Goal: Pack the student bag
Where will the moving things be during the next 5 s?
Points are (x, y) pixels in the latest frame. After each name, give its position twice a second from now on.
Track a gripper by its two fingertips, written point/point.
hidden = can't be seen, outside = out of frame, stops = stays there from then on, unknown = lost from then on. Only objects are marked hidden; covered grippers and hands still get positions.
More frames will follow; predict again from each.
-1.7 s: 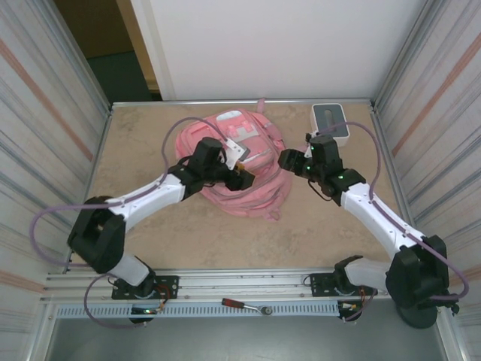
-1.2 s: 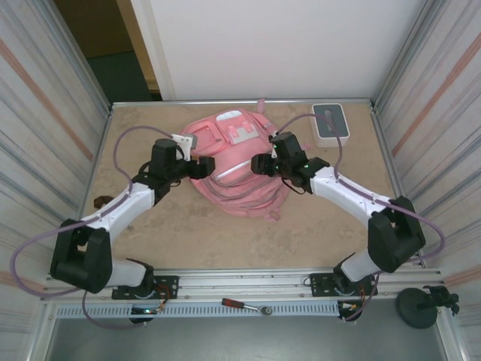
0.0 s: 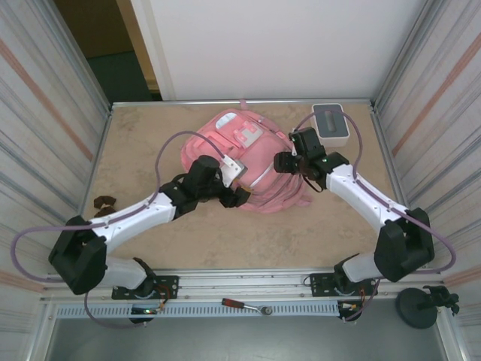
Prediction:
robot's left gripper: (238, 180)/(250, 192) (235, 169)/(235, 189) (245, 173)/(240, 189) (243, 180)/(241, 186) (246, 178)/(245, 180) (249, 176)/(249, 178) (248, 174)/(249, 176) (247, 173)/(247, 174) (247, 173)/(247, 178) (243, 172)/(242, 183) (244, 175)/(244, 179)
robot's right gripper: (279, 161)/(296, 161) (282, 171)/(299, 172) (284, 172)/(298, 175) (286, 170)/(301, 173) (272, 181)/(285, 180) (250, 193)/(261, 188) (246, 188)/(258, 183) (255, 180)/(258, 179) (263, 178)/(264, 178) (275, 178)/(277, 178) (270, 183)/(276, 182)

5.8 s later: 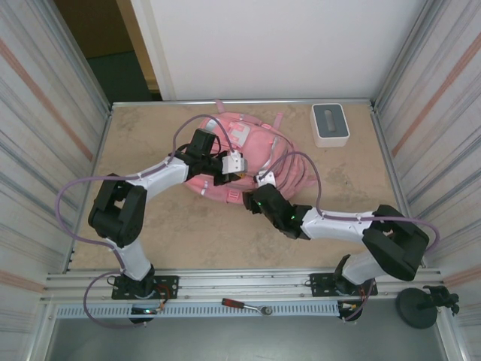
robot's left gripper: (245, 174)/(245, 175) (245, 173)/(245, 174) (245, 174)/(245, 175) (247, 174)/(247, 175) (246, 175)/(246, 175) (243, 175)/(243, 176) (247, 173)/(246, 189) (254, 180)/(254, 186) (252, 178)/(252, 180) (252, 179)/(252, 180) (247, 178)/(247, 179)
robot's right gripper: (248, 190)/(261, 187) (255, 182)/(262, 181) (261, 182)/(263, 182) (270, 182)/(271, 181) (276, 182)/(278, 181) (279, 181)/(280, 181) (276, 183)/(276, 183) (276, 187)/(276, 187) (272, 189)/(283, 185) (271, 188)/(278, 185) (276, 181)/(276, 181)

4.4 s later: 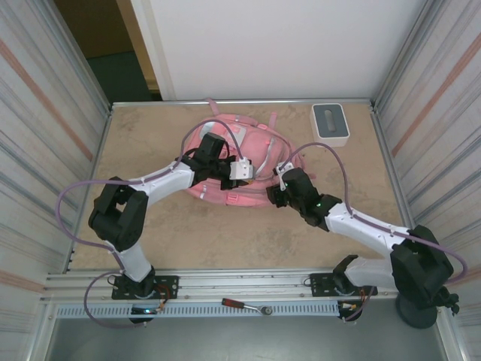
pink backpack: (242, 162) (240, 162) (238, 163) (235, 164) (233, 164) (230, 165) (226, 166) stops
robot's left gripper: (252, 178)/(252, 180) (248, 178)/(248, 179) (241, 180)/(241, 181) (240, 177)/(241, 196) (259, 179)/(258, 187) (245, 184)/(245, 186) (226, 180)/(227, 191) (246, 179)/(248, 199) (249, 183)/(249, 185) (235, 183)/(236, 185) (232, 177)/(234, 193)
robot's right gripper: (270, 187)/(279, 184) (274, 182)/(274, 182) (275, 181)/(275, 181) (270, 184)/(270, 184) stops

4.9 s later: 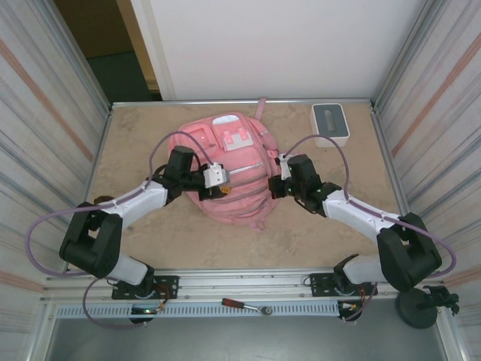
robot's left gripper: (229, 179)/(231, 190) (248, 174)/(249, 191) (250, 181)/(250, 183) (245, 185)/(245, 187) (247, 182)/(246, 191) (234, 166)/(239, 188) (154, 150)/(182, 160) (141, 170)/(167, 170) (149, 167)/(174, 169) stops
robot's right gripper: (270, 181)/(270, 181) (270, 182)/(270, 182) (271, 181)/(271, 181) (269, 177)/(269, 177) (286, 170)/(296, 170) (311, 158)/(336, 159) (340, 157)/(369, 165) (334, 176)/(360, 183) (326, 167)/(351, 171) stops

